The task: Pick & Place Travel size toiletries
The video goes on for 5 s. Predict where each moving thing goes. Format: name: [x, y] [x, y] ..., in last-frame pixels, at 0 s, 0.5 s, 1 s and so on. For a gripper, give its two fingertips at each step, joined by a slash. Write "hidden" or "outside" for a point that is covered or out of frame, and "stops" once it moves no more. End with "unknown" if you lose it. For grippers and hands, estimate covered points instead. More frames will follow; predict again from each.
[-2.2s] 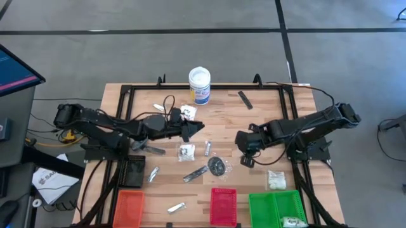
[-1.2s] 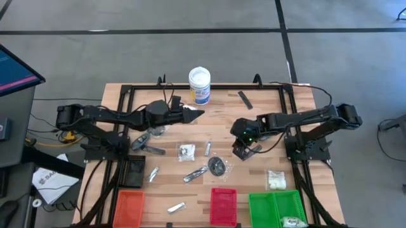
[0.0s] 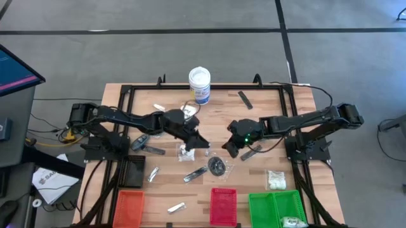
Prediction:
robot's left gripper: [209, 144]/[209, 147] [204, 141]/[206, 143] [211, 153]/[211, 153] [209, 154]/[209, 154] [206, 156]/[206, 156] [203, 156]/[203, 156] [205, 145]/[205, 145] [205, 147]/[205, 147] [209, 147]/[209, 147] [215, 149]/[215, 149] [211, 162]/[211, 162]

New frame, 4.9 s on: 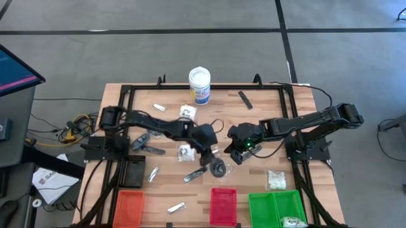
robot's left gripper: [214, 158]/[214, 158] [201, 164]/[201, 164] [201, 157]/[201, 157] [207, 158]/[207, 158] [207, 152]/[207, 152] [204, 154]/[204, 154] [204, 150]/[204, 150] [205, 153]/[205, 153] [190, 150]/[190, 150] [181, 138]/[181, 138] [183, 140]/[183, 140]
robot's right gripper: [224, 151]/[224, 151] [224, 151]/[224, 151] [224, 151]/[224, 151] [224, 151]/[224, 151] [224, 151]/[224, 151] [224, 151]/[224, 151] [224, 151]/[224, 151] [219, 154]/[219, 149] [211, 155]/[210, 146] [214, 151]/[213, 144] [211, 157]/[210, 150]

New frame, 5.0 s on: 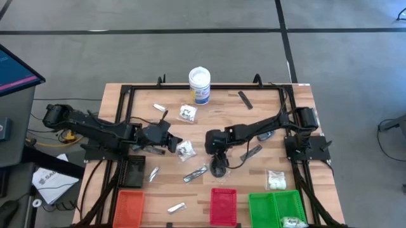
robot's left gripper: [183, 140]/[183, 140] [183, 140]/[183, 140] [183, 140]/[183, 140] [184, 139]/[184, 139] [184, 141]/[184, 141] [185, 149]/[185, 149] [184, 156]/[184, 156] [184, 159]/[184, 159] stops
robot's right gripper: [211, 157]/[210, 150] [213, 156]/[212, 150] [213, 154]/[213, 152] [212, 148]/[213, 146] [222, 152]/[223, 151] [243, 175]/[244, 175] [260, 197]/[262, 196] [259, 215]/[261, 214] [255, 207]/[257, 207] [254, 209]/[260, 207] [254, 198]/[258, 196]

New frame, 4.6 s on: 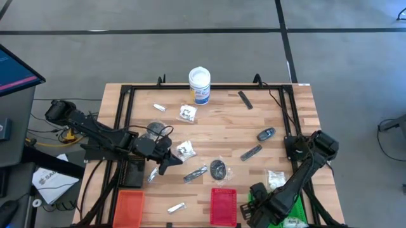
robot's left gripper: [183, 163]/[183, 163] [183, 162]/[183, 162] [183, 163]/[183, 163] [184, 158]/[184, 158] [186, 151]/[186, 151] [187, 141]/[187, 141] stops
robot's right gripper: [255, 208]/[262, 205] [250, 196]/[253, 195] [235, 181]/[235, 181] [229, 164]/[229, 164] [233, 152]/[233, 152] [246, 114]/[246, 114] [247, 109]/[247, 109] [243, 108]/[243, 108] [251, 107]/[251, 107] [247, 94]/[247, 94] [245, 88]/[245, 88]

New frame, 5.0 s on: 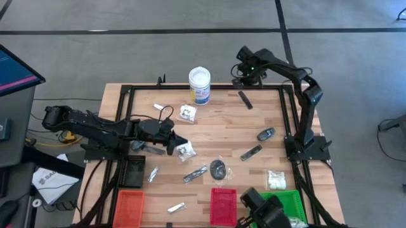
robot's left gripper: [188, 141]/[188, 141] [188, 141]/[188, 141] [188, 137]/[188, 137] [189, 136]/[189, 136] [210, 124]/[210, 124] [245, 109]/[245, 109] [254, 99]/[254, 99] [253, 101]/[253, 101] [255, 105]/[255, 105] [234, 108]/[234, 108] [211, 104]/[211, 104]
robot's right gripper: [245, 88]/[245, 88] [252, 92]/[252, 92] [252, 95]/[252, 95] [254, 92]/[254, 92] [259, 80]/[259, 80] [268, 84]/[268, 84] [269, 87]/[269, 87] [269, 89]/[269, 89] [268, 83]/[268, 83] [263, 84]/[263, 84] [262, 115]/[262, 115]

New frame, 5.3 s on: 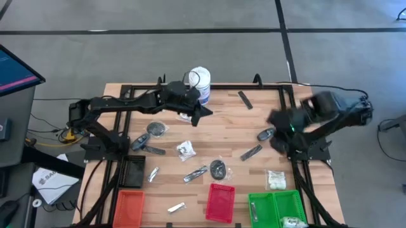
small silver toiletry tube: [254, 212] [254, 212] hidden hidden hidden hidden hidden [249, 191] [245, 180] stops
green plastic basket: [264, 211] [264, 211] [264, 211] [264, 211] [264, 211] [264, 211] [263, 205] [255, 190] [251, 178] stops
robot's left gripper: [213, 114]/[213, 114] [218, 125]/[218, 125] [218, 132]/[219, 132] [218, 139]/[218, 139] [218, 139]/[218, 139] [218, 139]/[218, 139] [218, 140]/[218, 140] [218, 139]/[218, 139] [218, 138]/[218, 138] [219, 133]/[219, 133] [218, 120]/[218, 120]
robot's right gripper: [270, 143]/[270, 143] [278, 183]/[278, 183] [266, 201]/[266, 201] [264, 208]/[264, 208] [261, 206]/[261, 206] [260, 212]/[260, 212] [257, 198]/[257, 198] [245, 177]/[245, 177] [244, 169]/[244, 169] [243, 147]/[243, 147] [242, 107]/[242, 107]

